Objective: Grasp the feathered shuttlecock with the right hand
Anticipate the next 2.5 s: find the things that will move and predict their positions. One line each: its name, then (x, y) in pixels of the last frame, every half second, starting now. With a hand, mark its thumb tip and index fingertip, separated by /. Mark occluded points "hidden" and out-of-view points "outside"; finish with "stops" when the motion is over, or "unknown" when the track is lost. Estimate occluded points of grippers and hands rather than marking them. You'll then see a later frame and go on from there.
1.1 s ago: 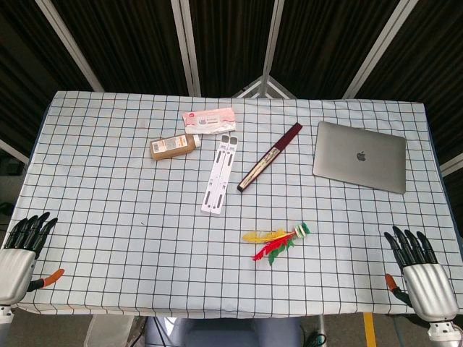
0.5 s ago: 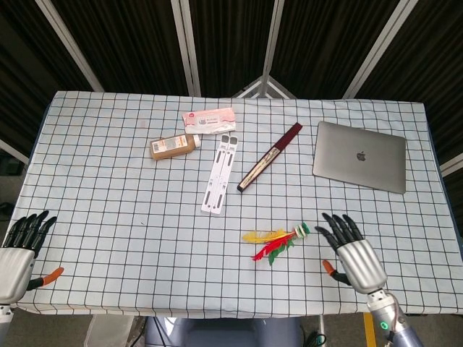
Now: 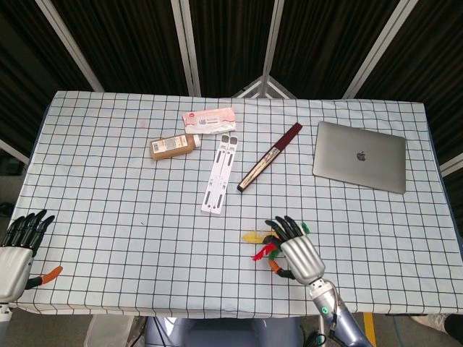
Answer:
colorful feathered shuttlecock: (277, 241) (277, 241) (277, 241) (278, 243) (274, 241) (301, 220)
right robot hand: (271, 260)/(263, 242) (264, 265)/(258, 252) (261, 264)/(259, 257) (258, 261)/(257, 259) (258, 254)/(258, 252) (297, 219)/(297, 217)

